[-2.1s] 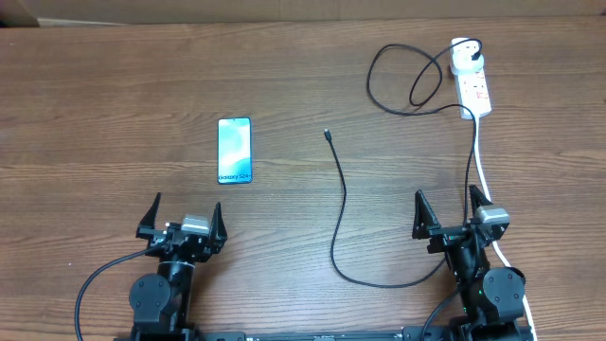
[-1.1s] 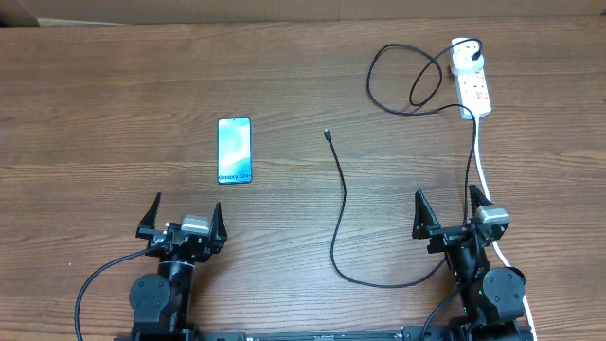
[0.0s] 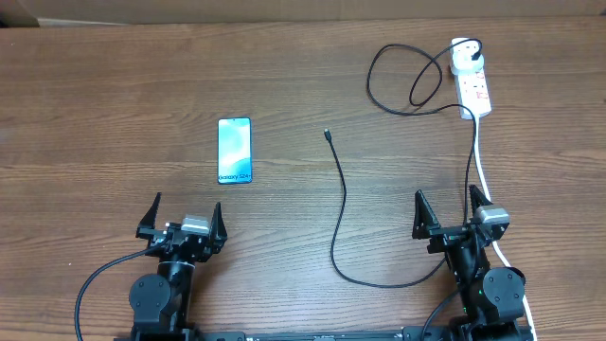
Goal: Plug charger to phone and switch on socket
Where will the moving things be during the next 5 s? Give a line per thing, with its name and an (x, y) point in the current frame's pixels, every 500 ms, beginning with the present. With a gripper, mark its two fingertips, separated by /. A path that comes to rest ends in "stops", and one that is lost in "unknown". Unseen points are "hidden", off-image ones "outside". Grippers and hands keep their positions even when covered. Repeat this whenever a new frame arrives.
robot's left gripper: (160, 195)/(212, 203) (162, 194)/(215, 203) (166, 197)/(218, 208) (170, 170)/(222, 187) (176, 144)/(226, 165) (200, 145)/(245, 159) (199, 127)/(247, 122) (218, 136)/(252, 130) (219, 148)/(256, 146) (216, 146)/(252, 147) (221, 150)/(250, 149)
robot's right gripper: (419, 194)/(468, 187) (419, 194)/(468, 187) (421, 192)/(470, 185) (423, 196)/(473, 188) (431, 186)/(486, 176) (413, 154)/(465, 145) (391, 154)/(437, 149) (387, 155)/(432, 151) stops

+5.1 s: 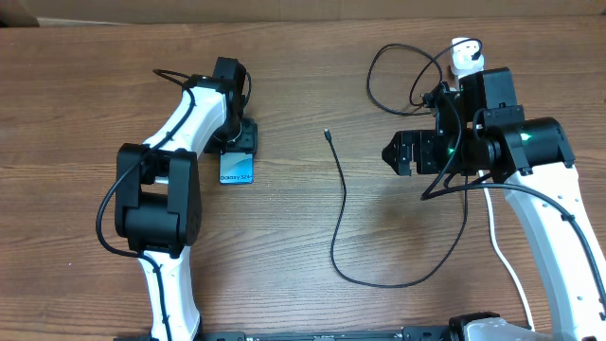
Galaxy smartphone with blue screen: (237, 151) (234, 158) (251, 164) (272, 167) (290, 162) (307, 155) (290, 151) (272, 143) (260, 130) (261, 116) (267, 108)
robot's left gripper: (223, 150)/(249, 149) (221, 155)/(247, 154) (224, 156)/(251, 153) (261, 167)/(285, 155) (284, 175)/(302, 151) (300, 166)/(313, 136) (294, 155)/(308, 130) (256, 146)/(276, 130) (248, 125)/(271, 112) (246, 118)/(266, 98) (261, 115)/(277, 89)
robot's right gripper: (385, 157)/(430, 154) (385, 156)/(430, 153) (385, 156)/(430, 153) (385, 157)/(430, 154) (386, 160)/(430, 158) (386, 161)/(430, 158) (385, 160)/(429, 158) (376, 147)/(417, 144) (342, 131)/(374, 136) (306, 113)/(340, 122) (280, 112)/(316, 124)

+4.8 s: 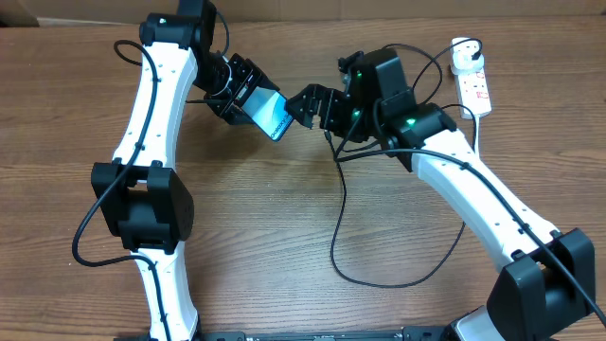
Galaxy smartphone with blue screen: (265, 110) (270, 104) (276, 104) (278, 104) (279, 104) (282, 104) (295, 102) (341, 95) (376, 93) stops
robot's left gripper: (256, 116)/(273, 92) (268, 113)/(283, 87) (273, 113)/(287, 85) (273, 113)/(287, 85) (273, 113)/(287, 85) (277, 114)/(292, 85) (274, 116)/(296, 74) (267, 102)/(293, 69) (217, 70)/(262, 51) (216, 121)/(257, 110) (248, 153)/(264, 129)
robot's right gripper: (288, 109)/(323, 120) (274, 112)/(302, 121) (282, 105)/(300, 112) (288, 106)/(296, 109) (290, 107)/(290, 107) (293, 108)/(293, 108) (304, 104)/(304, 104) (356, 98)/(356, 98) (396, 95)/(396, 95) (393, 98)/(393, 98) (389, 100)/(389, 100)

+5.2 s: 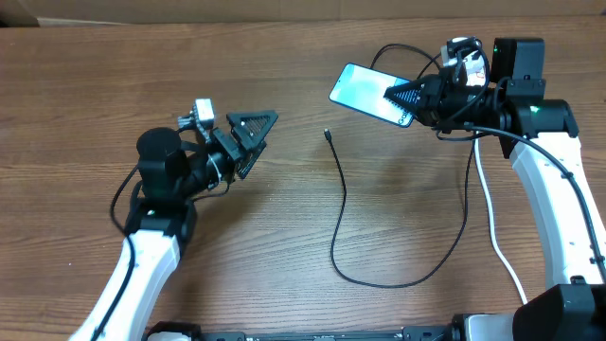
Galaxy smartphone with blue screen: (373, 95) (335, 84) (299, 77) (286, 99) (286, 104) (285, 108) (284, 109) (282, 110) (275, 116) (266, 130) (256, 144)
robot's left gripper: (266, 137)/(274, 113) (278, 109)/(270, 84) (280, 97)/(271, 82) (278, 102)/(270, 85) (278, 105)/(271, 89) (276, 102)/(274, 96) (275, 99)/(274, 99) (271, 98)/(271, 98) (258, 107)/(258, 107) (248, 131)/(248, 131) (249, 136)/(249, 136)
robot's right gripper: (388, 96)/(388, 96) (341, 72)/(341, 72) (307, 85)/(307, 85) (295, 103)/(295, 103) (297, 111)/(297, 111) (295, 112)/(295, 112) (296, 112)/(296, 112) (296, 103)/(308, 118) (360, 108)/(377, 120) (353, 132)/(374, 134) (350, 136)/(360, 134)

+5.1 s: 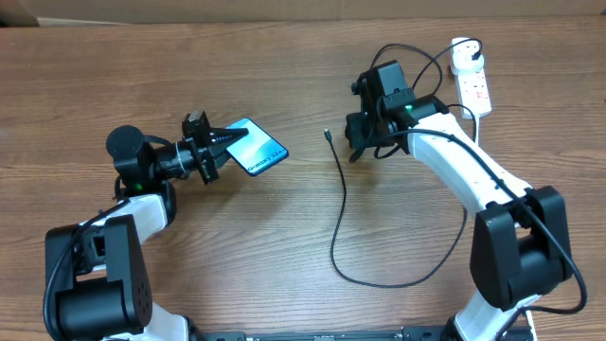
Galaxy smartphone with blue screen: (254, 147) (253, 141) (250, 132) (245, 124) (240, 118) (237, 115) (237, 115) (237, 115) (237, 115) (238, 116) (226, 123)
robot's left gripper: (249, 136)/(248, 135) (246, 130)/(245, 130) (241, 122)/(241, 122) (227, 106)/(227, 106) (224, 105)/(224, 105) (224, 106)/(224, 106) (224, 106)/(224, 106) (224, 106)/(224, 106) (224, 106)/(224, 106) (224, 106)/(224, 106) (220, 114)/(220, 113)
robot's right gripper: (347, 135)/(357, 133) (337, 143)/(351, 141) (336, 147)/(349, 144) (335, 150)/(350, 155) (334, 131)/(347, 133) (333, 144)/(345, 140) (331, 147)/(343, 143) (329, 155)/(340, 150) (334, 155)/(334, 155) (343, 153)/(343, 153) (340, 160)/(340, 160)

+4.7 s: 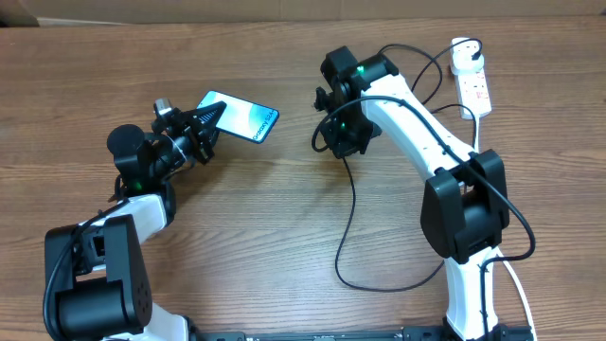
Galaxy smartphone with blue screen: (239, 117) (217, 128) (217, 138) (215, 138) (212, 125) (217, 129) stops
black charger cable plug: hidden hidden (294, 153) (283, 166) (271, 171) (270, 168) (277, 164) hidden hidden (312, 150) (311, 150)
robot's left gripper: (226, 108)/(226, 107) (206, 118)/(206, 118) (209, 126)/(209, 126) (210, 126)/(210, 126) (207, 110)/(207, 110) (211, 112)/(211, 112) stops
robot's right gripper: (340, 154)/(340, 154) (337, 158)/(337, 158) (305, 184)/(305, 184) (293, 195)/(293, 195) (277, 202)/(277, 202) (274, 200)/(274, 200) (287, 186)/(287, 186) (314, 172)/(314, 172) (312, 159)/(316, 158) (321, 167)/(329, 166) (317, 190)/(328, 191)

